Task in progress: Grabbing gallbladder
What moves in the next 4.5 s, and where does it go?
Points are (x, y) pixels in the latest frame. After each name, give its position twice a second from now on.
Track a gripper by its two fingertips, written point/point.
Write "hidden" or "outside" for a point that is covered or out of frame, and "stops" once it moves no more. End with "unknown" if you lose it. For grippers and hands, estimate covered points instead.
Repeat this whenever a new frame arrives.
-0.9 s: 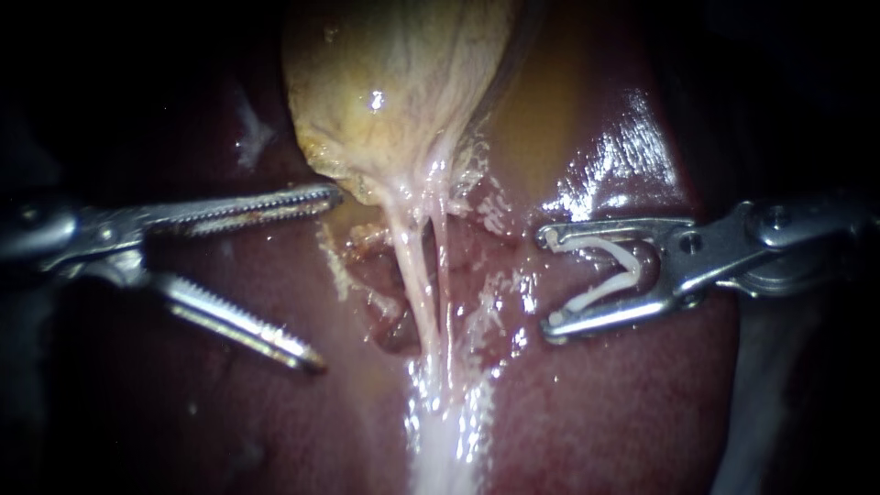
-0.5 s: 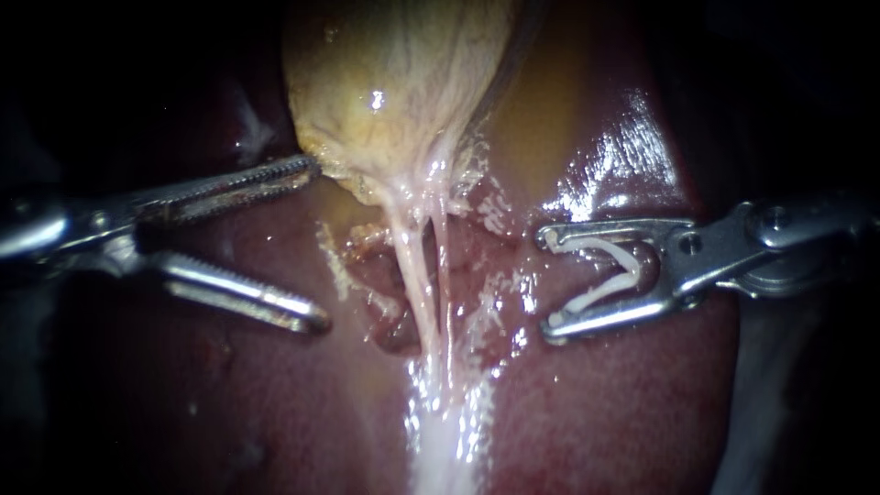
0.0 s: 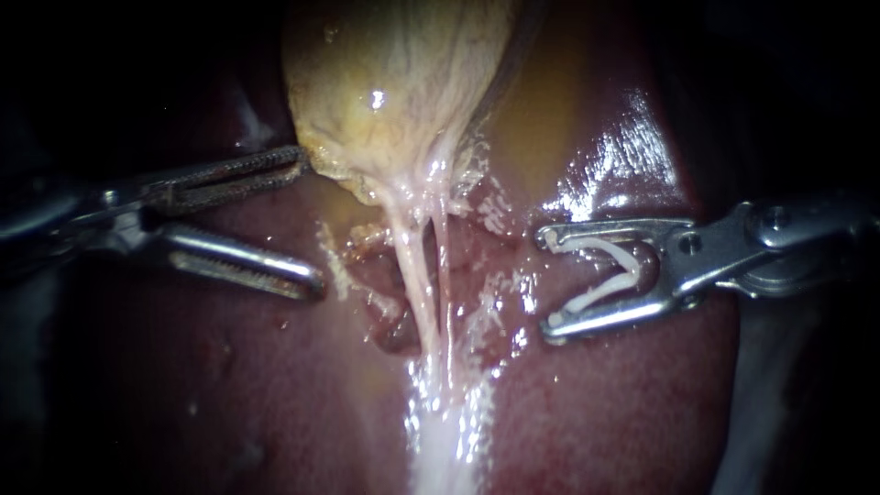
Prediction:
yellowish gallbladder: (399, 85) (401, 85) (403, 82) (405, 81) (403, 81) (399, 82) (393, 81) (386, 78) stops
left gripper: (304, 159)/(323, 287) (333, 141)/(356, 242) (356, 145)/(380, 224) (376, 167)/(393, 209) (384, 188)/(391, 199) (373, 187)/(379, 196) (357, 186)/(364, 195) (340, 182)/(347, 192) (332, 174)/(339, 183) (330, 172)/(337, 182)

